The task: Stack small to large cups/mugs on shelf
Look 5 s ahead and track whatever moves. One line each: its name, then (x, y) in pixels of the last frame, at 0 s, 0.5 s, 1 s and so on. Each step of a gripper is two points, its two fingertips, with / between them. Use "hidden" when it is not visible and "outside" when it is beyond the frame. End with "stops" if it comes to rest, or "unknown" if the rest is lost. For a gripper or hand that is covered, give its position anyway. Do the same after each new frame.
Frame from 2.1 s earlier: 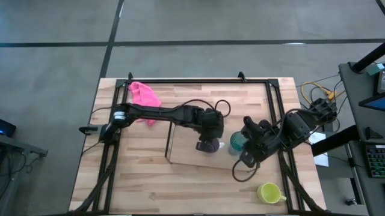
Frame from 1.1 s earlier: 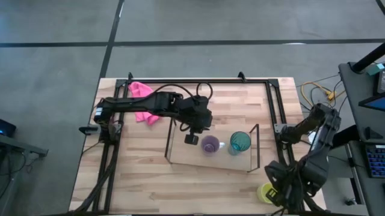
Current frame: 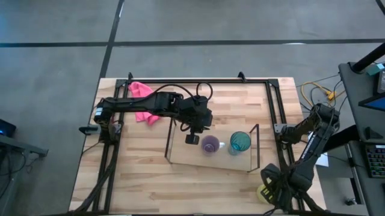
yellow-green mug: (270, 193) (270, 193) (268, 195) (255, 189) (234, 177) (214, 166) (204, 152) (196, 138) (190, 131) (189, 135) (189, 137)
robot's left gripper: (212, 124)/(211, 128) (212, 124)/(211, 127) (212, 124)/(211, 127) (207, 121)/(206, 125) (201, 117)/(200, 120) (193, 117)/(193, 121) (188, 116)/(188, 120) (182, 117)/(182, 120) (173, 106)/(174, 109) (160, 95)/(162, 99) (151, 84)/(152, 87)
robot's right gripper: (275, 189)/(277, 187) (273, 188)/(275, 186) (274, 189)/(274, 188) (263, 192)/(263, 192) (238, 170)/(238, 170) (219, 158)/(219, 158) (209, 132)/(209, 132) (205, 116)/(205, 116) (196, 123)/(196, 123) (193, 126)/(193, 126) (191, 131)/(191, 131)

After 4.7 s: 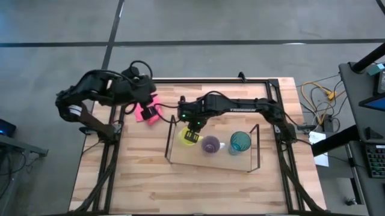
robot's left gripper: (155, 90)/(157, 93) (149, 81)/(151, 85) (150, 80)/(152, 84) stops

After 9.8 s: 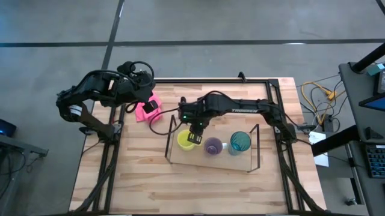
robot's left gripper: (152, 81)/(154, 84) (152, 81)/(154, 84) (152, 81)/(154, 84) (148, 80)/(150, 84) (131, 85)/(133, 88) (114, 81)/(115, 84) (116, 86)/(117, 88) (122, 94)/(123, 96) (126, 98)/(127, 101) (124, 97)/(125, 100) (131, 100)/(132, 103)
robot's right gripper: (193, 131)/(194, 128) (193, 131)/(194, 128) (185, 130)/(186, 126) (205, 120)/(206, 116) (231, 114)/(232, 110) (251, 110)/(252, 106) (252, 112)/(253, 109) (248, 120)/(248, 117) (249, 122)/(249, 119) (249, 118)/(249, 115) (250, 119)/(250, 116)

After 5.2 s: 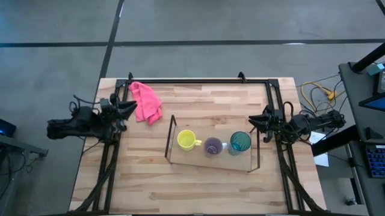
robot's left gripper: (135, 101)/(135, 104) (143, 106)/(143, 109) (146, 109)/(146, 112) (149, 113)/(150, 116) stops

